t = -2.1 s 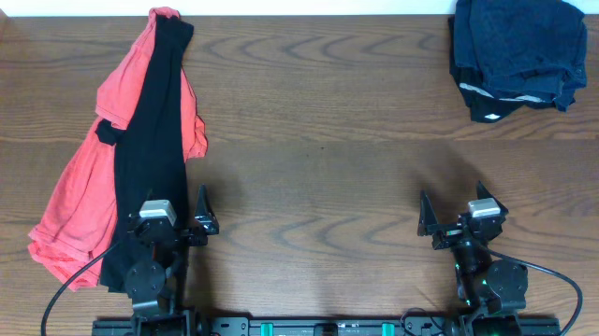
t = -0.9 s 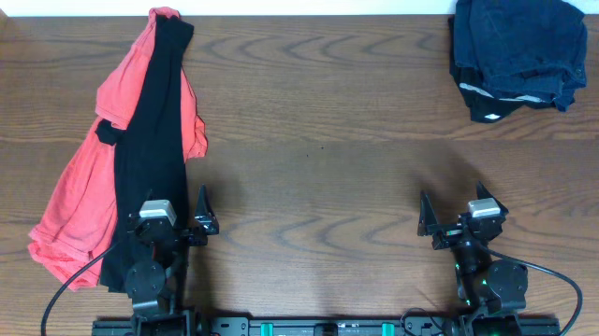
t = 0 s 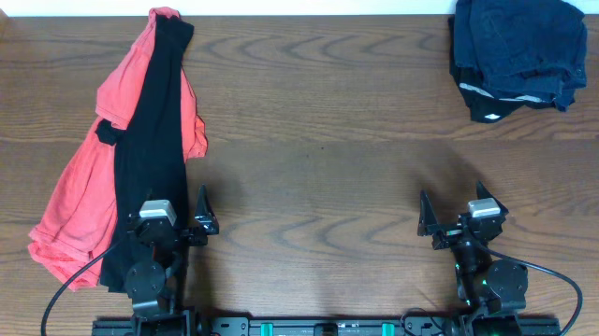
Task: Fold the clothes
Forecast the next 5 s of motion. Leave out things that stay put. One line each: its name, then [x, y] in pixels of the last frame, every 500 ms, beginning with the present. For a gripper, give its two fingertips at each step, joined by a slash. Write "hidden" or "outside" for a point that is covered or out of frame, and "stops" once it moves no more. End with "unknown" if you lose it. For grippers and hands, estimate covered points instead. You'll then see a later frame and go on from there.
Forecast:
robot's left gripper: [156, 189]/[204, 186] [156, 189]/[204, 186] [156, 189]/[204, 186] [157, 191]/[204, 186] [149, 162]/[197, 154] [148, 136]/[195, 126] [155, 111]/[199, 107] [129, 81]/[170, 75] [109, 118]/[138, 110] [73, 157]/[99, 141] [84, 169]/[114, 152]
robot's right gripper: [423, 191]/[474, 183] [423, 191]/[475, 182] [425, 189]/[477, 180] [431, 180]/[486, 172] [426, 141]/[480, 131] [393, 83]/[439, 69] [383, 69]/[425, 58] [376, 75]/[414, 62] [370, 93]/[402, 83] [362, 95]/[395, 84] [349, 98]/[382, 83]

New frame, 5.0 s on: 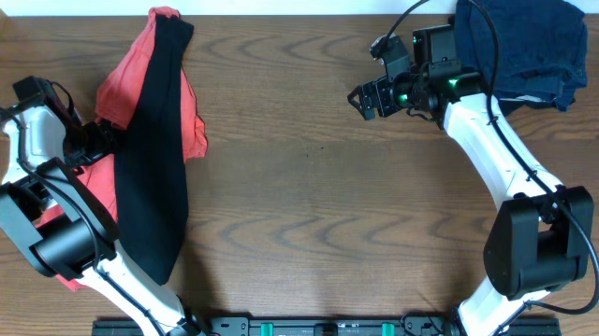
coral red t-shirt: [120, 157] [120, 157] [119, 157] [112, 145] [103, 126] [112, 105] [188, 74] [200, 66] [169, 90] [184, 83] [200, 76]
black garment: [150, 166] [150, 166] [149, 166] [133, 167] [109, 167] [90, 168] stops
robot's left gripper: [84, 169]/[115, 151] [82, 173]/[108, 157] [98, 168]/[99, 167] [30, 99]/[30, 98] outside [72, 5]/[73, 4] outside outside outside outside outside
robot's right gripper: [349, 98]/[382, 83] [349, 98]/[382, 83] [350, 98]/[382, 83] [350, 98]/[381, 84] [350, 98]/[381, 84] [348, 96]/[379, 82] [343, 101]/[372, 84] [308, 113]/[332, 89] [286, 122]/[307, 94] [266, 119]/[282, 86] [250, 141]/[259, 112]

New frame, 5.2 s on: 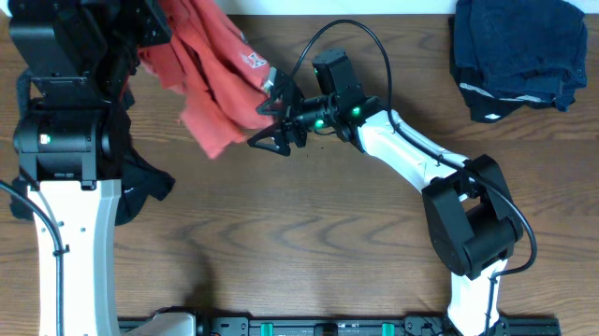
coral red t-shirt: [206, 73] [202, 82] [205, 82] [211, 87] [220, 97] [241, 127] [274, 147] [295, 151] stops
robot's left gripper: outside outside outside outside [140, 33]/[141, 32] [146, 106]/[151, 105] [162, 133]/[172, 132] [185, 121]/[188, 121] [201, 157]/[215, 158] [211, 200]/[238, 200] [211, 203]/[237, 203]
robot's right gripper: [249, 142]/[257, 114] [251, 135]/[263, 107] [245, 138]/[256, 109] [254, 117]/[254, 117] [319, 96]/[319, 96] [388, 102]/[388, 102] [405, 117]/[405, 117] [406, 79]/[406, 79] [400, 89]/[400, 89] stops

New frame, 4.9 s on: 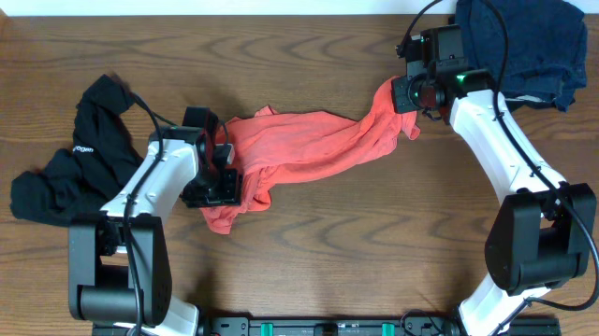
coral red t-shirt: [292, 152] [292, 152] [297, 146] [305, 147] [314, 147] [329, 175] [329, 202] [319, 212] [315, 191] [302, 172] [288, 154]
robot's left gripper: [214, 203]/[240, 203] [220, 194]/[221, 194] [176, 120]/[178, 120] [113, 93]/[114, 93] [68, 127]/[69, 126] [81, 139]/[82, 139] [42, 165]/[44, 164] [34, 172]/[35, 172] [93, 92]/[95, 91] [153, 75]/[154, 75] [176, 63]/[177, 63]
robot's right gripper: [400, 91]/[400, 91] [399, 90]/[399, 90] [421, 67]/[421, 67] [488, 58]/[488, 58] [561, 90]/[561, 90] outside outside outside [528, 24]/[528, 24] [435, 40]/[435, 40] [400, 45]/[400, 45]

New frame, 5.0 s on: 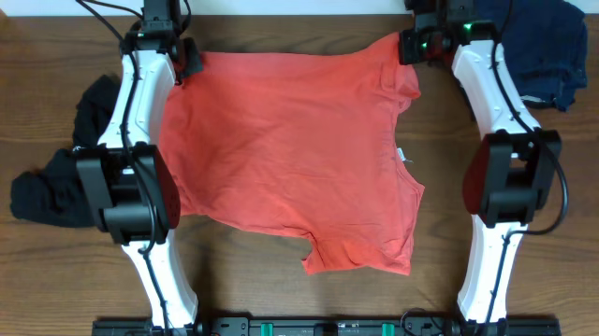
coral red t-shirt: [288, 154] [288, 156] [288, 161] [287, 169] stops
robot's left gripper: [176, 63]/[177, 63] [178, 59]/[179, 59] [170, 89]/[171, 89] [166, 105]/[166, 105] [165, 121]/[166, 121] [147, 138]/[180, 134] [104, 131]/[149, 116] [131, 197]/[169, 175] [156, 211]/[169, 199] [170, 214]/[181, 202] [177, 213]/[182, 208]
robot's right gripper: [400, 45]/[400, 45] [389, 51]/[389, 51] [391, 73]/[391, 73] [388, 105]/[388, 105] [375, 136]/[375, 136] [371, 131]/[387, 127] [381, 115]/[413, 107] [367, 142]/[401, 140] [361, 175]/[392, 175] [359, 176]/[390, 176] [362, 181]/[391, 182]

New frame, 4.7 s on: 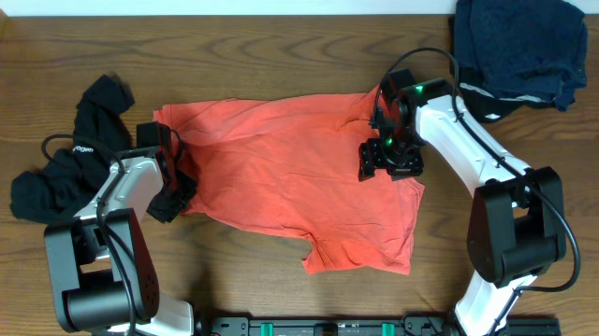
coral red t-shirt: [290, 172] [290, 172] [290, 172] [290, 172] [292, 173] [299, 173] [296, 167] [296, 166] [296, 166] [295, 166] [299, 164]
robot's left gripper: [174, 212]/[185, 200] [181, 220]/[182, 220] [174, 220]/[175, 219] [174, 217]/[174, 216] [173, 215]/[174, 214] [173, 215]/[174, 215] [173, 214]/[174, 213] [173, 213]/[174, 212] [173, 211]/[173, 210] [173, 216]/[174, 216] [169, 216]/[170, 215]
robot's right gripper: [360, 179]/[390, 179] [365, 186]/[390, 187] [366, 220]/[394, 219] [362, 262]/[387, 261] [383, 266]/[383, 266] [370, 220]/[370, 220] [358, 196]/[387, 196] [335, 225]/[350, 219] [329, 234]/[349, 225] [353, 236]/[353, 236] [376, 206]/[376, 206]

